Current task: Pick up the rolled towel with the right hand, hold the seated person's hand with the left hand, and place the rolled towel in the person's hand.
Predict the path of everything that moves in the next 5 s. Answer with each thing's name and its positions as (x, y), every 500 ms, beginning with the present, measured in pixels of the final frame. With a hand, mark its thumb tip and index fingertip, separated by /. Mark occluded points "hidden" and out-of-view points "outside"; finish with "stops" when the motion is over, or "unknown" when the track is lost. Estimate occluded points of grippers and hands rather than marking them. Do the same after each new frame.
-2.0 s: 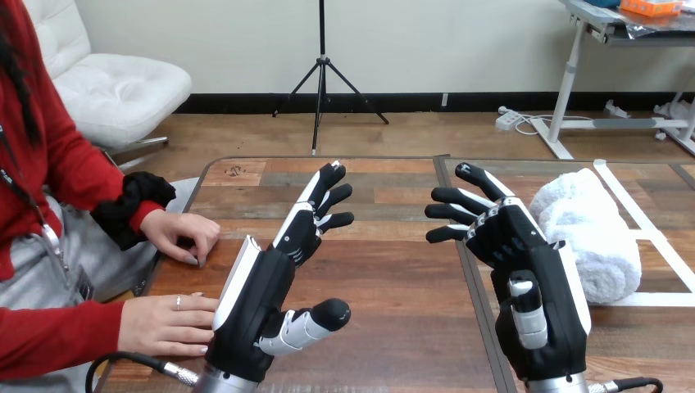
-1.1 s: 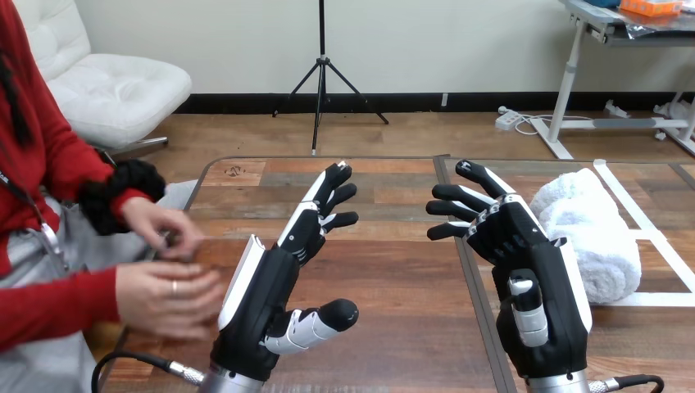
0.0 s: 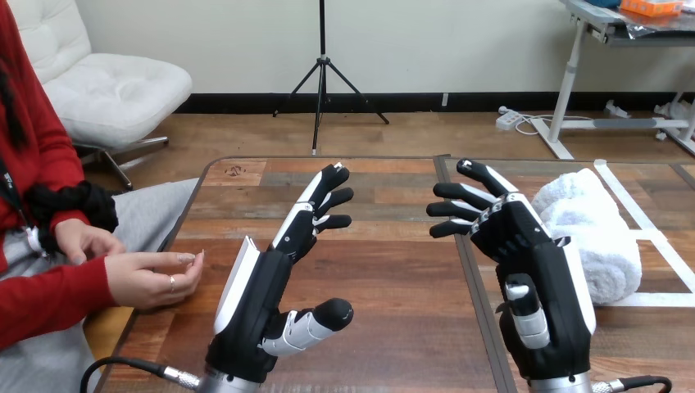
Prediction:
left robot hand: (344, 312)/(342, 167) (345, 315)/(342, 170) (356, 325)/(349, 170) (368, 330)/(359, 173) (366, 330)/(358, 174) (365, 333)/(362, 178) (364, 334)/(362, 178) (363, 337)/(361, 181) (361, 341)/(361, 186) (357, 343)/(360, 190) (353, 341)/(359, 191)
right robot hand: (517, 280)/(460, 165) (503, 285)/(465, 158) (509, 277)/(481, 149) (507, 244)/(511, 131) (523, 199)/(557, 100) (523, 153)/(584, 63) (531, 116)/(609, 29) (536, 101)/(622, 28) (538, 101)/(626, 49) (538, 113)/(622, 82) (536, 142)/(614, 132)
human hand with scrunchie on the left: (82, 262)/(119, 252) (105, 257)/(133, 252) (117, 254)/(137, 251) (116, 241)/(132, 236) (118, 245)/(138, 238) (147, 212)/(163, 199) (182, 155)/(194, 147) (196, 146)/(206, 140) (196, 170)/(206, 163) (194, 183)/(205, 178) outside
human hand with ring on the right: (193, 257)/(202, 254) (187, 253)/(192, 247) (174, 259)/(177, 246) (157, 246)/(165, 249) (161, 240)/(164, 259) (189, 248)/(192, 268) (231, 250)/(230, 270) (256, 253)/(253, 271) (271, 256)/(264, 273) (281, 257)/(273, 274) (279, 256)/(271, 273)

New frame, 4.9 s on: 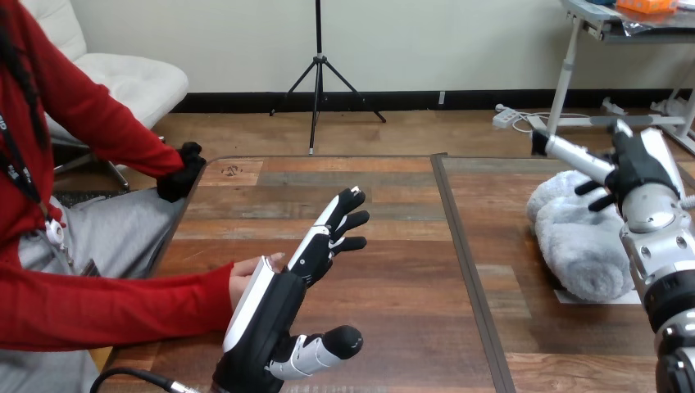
rolled white towel: (584, 236) (584, 236) (591, 235) (599, 235) (608, 235) (619, 234) (621, 233) (615, 235) (606, 238) (612, 236) (618, 238)
left robot hand: (354, 341)/(358, 191) (351, 340)/(361, 192) (351, 339)/(362, 186) (350, 338)/(364, 181) (346, 339)/(365, 181) (340, 342)/(366, 180) (343, 344)/(366, 181) (352, 345)/(370, 183) (359, 347)/(373, 183) (352, 343)/(371, 183) (343, 345)/(364, 182)
right robot hand: (535, 140)/(615, 126) (541, 152)/(609, 154) (547, 142)/(613, 155) (551, 136)/(619, 155) (547, 146)/(626, 159) (551, 157)/(634, 170) (553, 160)/(635, 173) (553, 159)/(627, 174) (551, 159)/(628, 168) (547, 175)/(633, 172) (556, 193)/(634, 188)
human hand with ring on the right: (282, 256)/(274, 274) (264, 255)/(263, 273) stops

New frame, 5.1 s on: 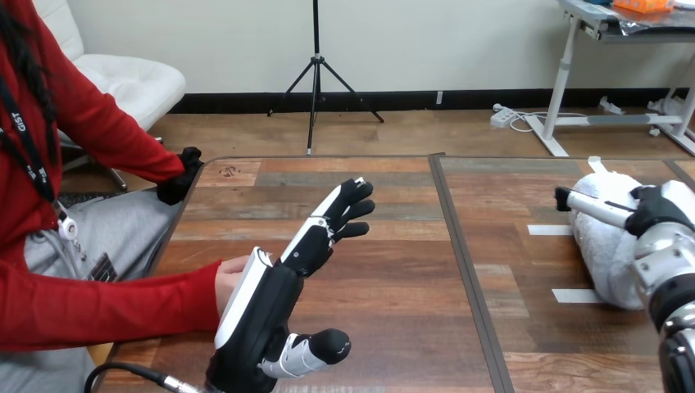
rolled white towel: (619, 239) (608, 242) (591, 249) (570, 252) (543, 251) (514, 248) (488, 248) (476, 233) (475, 216) (476, 207) (477, 204)
left robot hand: (341, 345)/(363, 182) (339, 347)/(361, 183) (344, 350)/(365, 185) (350, 354)/(374, 185) (350, 354)/(376, 185) (349, 353)/(377, 185) (350, 354)/(376, 185) (347, 353)/(375, 186) (346, 353)/(373, 185) (343, 353)/(369, 184) (340, 353)/(362, 184)
right robot hand: (558, 196)/(634, 192) (568, 219)/(634, 200) (565, 232)/(610, 208) (548, 230)/(589, 208) (522, 223)/(561, 205) (492, 215)/(531, 200) (466, 212)/(505, 198) (457, 199)/(496, 182) (460, 181)/(500, 163) (464, 174)/(504, 153) (467, 174)/(509, 148)

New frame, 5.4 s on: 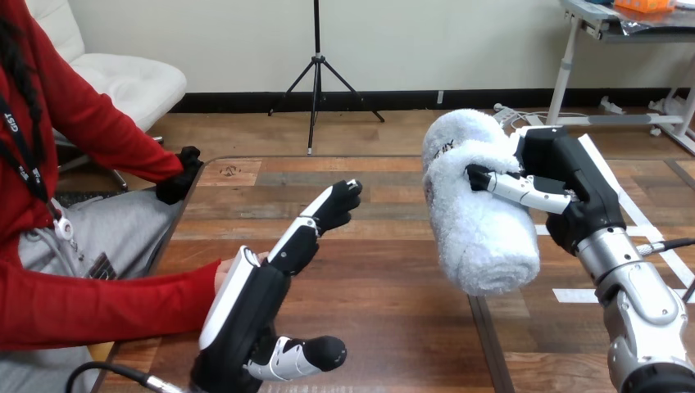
rolled white towel: (479, 202) (476, 201) (472, 198) (467, 196) stops
left robot hand: (338, 353)/(357, 183) (335, 345)/(340, 175) (334, 340)/(324, 172) (334, 343)/(312, 181) (326, 346)/(303, 186) (305, 346)/(285, 190) (285, 346)/(268, 193) (273, 347)/(260, 199) (260, 354)/(252, 213) (244, 352)/(234, 218) (236, 356)/(223, 226)
right robot hand: (470, 174)/(513, 144) (459, 180)/(505, 139) (449, 184)/(498, 133) (442, 186)/(490, 131) (436, 188)/(485, 132) (433, 190)/(483, 133) (431, 191)/(481, 134) (429, 192)/(479, 134) (429, 192)/(479, 134) (430, 193)/(480, 133) (433, 193)/(484, 131)

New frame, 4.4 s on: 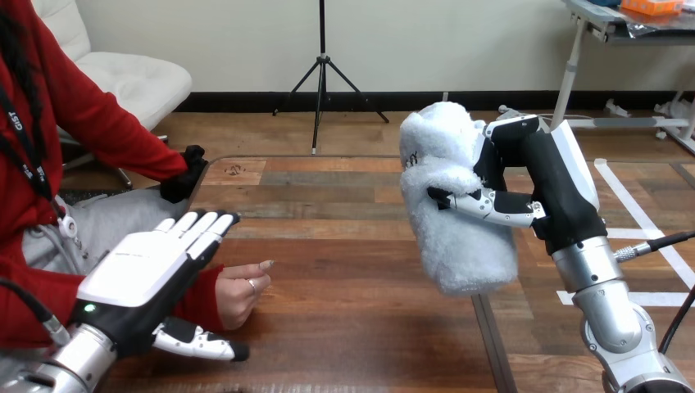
rolled white towel: (457, 199) (461, 196) (464, 194) (465, 194) (465, 195) (466, 193) stops
left robot hand: (245, 352)/(237, 216) (237, 355)/(225, 225) (229, 358)/(214, 233) (223, 353)/(204, 232) (218, 344)/(198, 226) (216, 335)/(198, 228) (214, 328)/(199, 233) (208, 321)/(199, 250) (203, 317)/(195, 259) (199, 316)/(193, 261) (197, 316)/(191, 262)
right robot hand: (429, 193)/(479, 134) (433, 193)/(483, 132) (436, 192)/(488, 130) (437, 194)/(489, 130) (437, 197)/(489, 130) (438, 196)/(492, 128) (439, 195)/(494, 125) stops
human hand with ring on the right: (271, 264)/(269, 280) (272, 265)/(270, 281) (272, 267)/(270, 283) (275, 269)/(272, 286) (280, 273)/(275, 289) (287, 277)/(280, 291) (295, 281)/(285, 294) (305, 286)/(292, 297) stops

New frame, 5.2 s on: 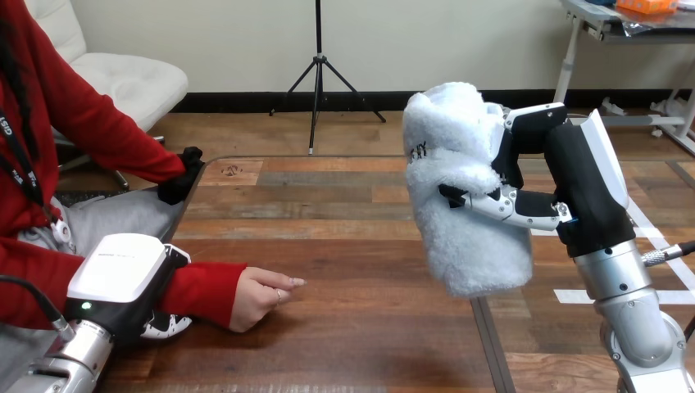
rolled white towel: (467, 189) (459, 193) (446, 198) (430, 216) (418, 230) (408, 249) (407, 276) (407, 291) (402, 291) stops
left robot hand: (195, 316)/(190, 263) (195, 316)/(190, 263) (198, 317)/(193, 262) (203, 319)/(198, 258) (207, 318)/(204, 255) (214, 320)/(208, 255) (217, 320)/(213, 253) (222, 318)/(219, 250) (230, 314)/(228, 245) (242, 308)/(241, 238) (251, 306)/(251, 237)
right robot hand: (441, 190)/(497, 124) (434, 193)/(490, 127) (422, 198)/(478, 130) (404, 215)/(455, 151) (390, 224)/(438, 163) (380, 239)/(421, 179) (378, 262)/(414, 205) (377, 271)/(412, 221) (370, 270)/(404, 220) (364, 273)/(397, 220) (363, 273)/(395, 220)
human hand with ring on the right: (304, 282)/(290, 294) (304, 280)/(291, 294) (306, 280)/(296, 295) (309, 278)/(300, 294) (312, 278)/(305, 294) (314, 281)/(311, 297) (318, 281)/(316, 298) (324, 279)/(329, 301) (331, 263)/(348, 297) (339, 251)/(359, 287) (346, 245)/(371, 282)

